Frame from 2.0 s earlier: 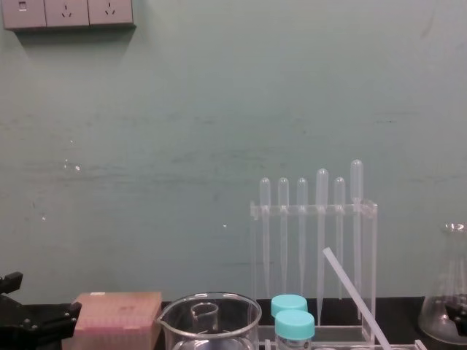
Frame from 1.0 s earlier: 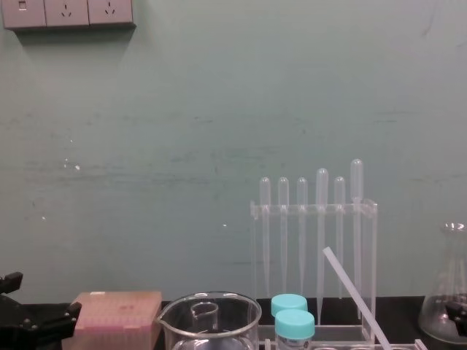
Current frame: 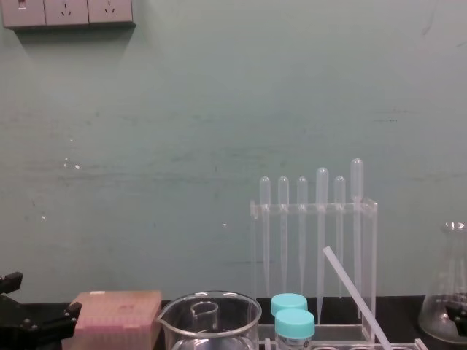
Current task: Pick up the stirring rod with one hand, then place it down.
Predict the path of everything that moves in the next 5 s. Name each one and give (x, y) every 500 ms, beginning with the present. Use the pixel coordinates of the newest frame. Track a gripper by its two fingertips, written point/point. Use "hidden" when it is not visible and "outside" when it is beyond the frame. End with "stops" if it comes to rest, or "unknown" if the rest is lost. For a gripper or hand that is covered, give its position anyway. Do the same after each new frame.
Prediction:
white stirring rod: (374, 326) (374, 326) (374, 326) (374, 326) (374, 326) (374, 326) (375, 326) (376, 324) (379, 315) (389, 267) (406, 199)
right gripper: (449, 308)/(466, 281) (410, 255)/(450, 218) (361, 233)/(408, 192) (328, 270)/(365, 242) (319, 295)/(351, 274) (320, 297)/(351, 278) (324, 298)/(350, 282) (333, 294)/(347, 285) (340, 281)/(347, 277) (355, 223)/(362, 219) (382, 145)/(390, 141)

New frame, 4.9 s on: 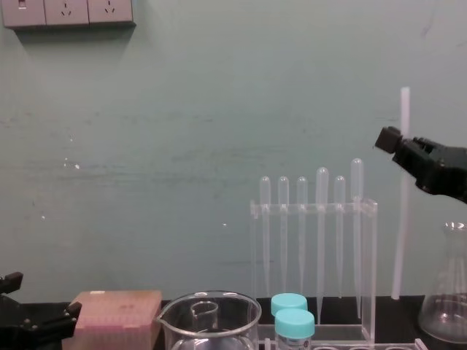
white stirring rod: (404, 193) (414, 222) stops
right gripper: (380, 139)/(388, 135) (389, 168)/(397, 163) stops

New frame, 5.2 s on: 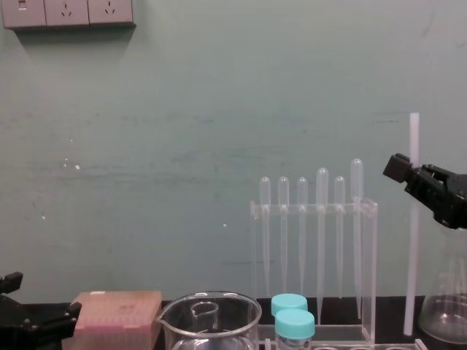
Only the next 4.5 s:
white stirring rod: (414, 224) (406, 248) (397, 272) (383, 298) (377, 314) (377, 318) (375, 324) stops
right gripper: (387, 167)/(396, 162) (376, 195)/(384, 190) (363, 223)/(371, 219) (347, 254)/(354, 250) (339, 276)/(346, 271) (337, 279)/(346, 273) (330, 280)/(345, 267) (331, 268)/(357, 248) (362, 186)/(401, 171) (400, 238)/(446, 228)

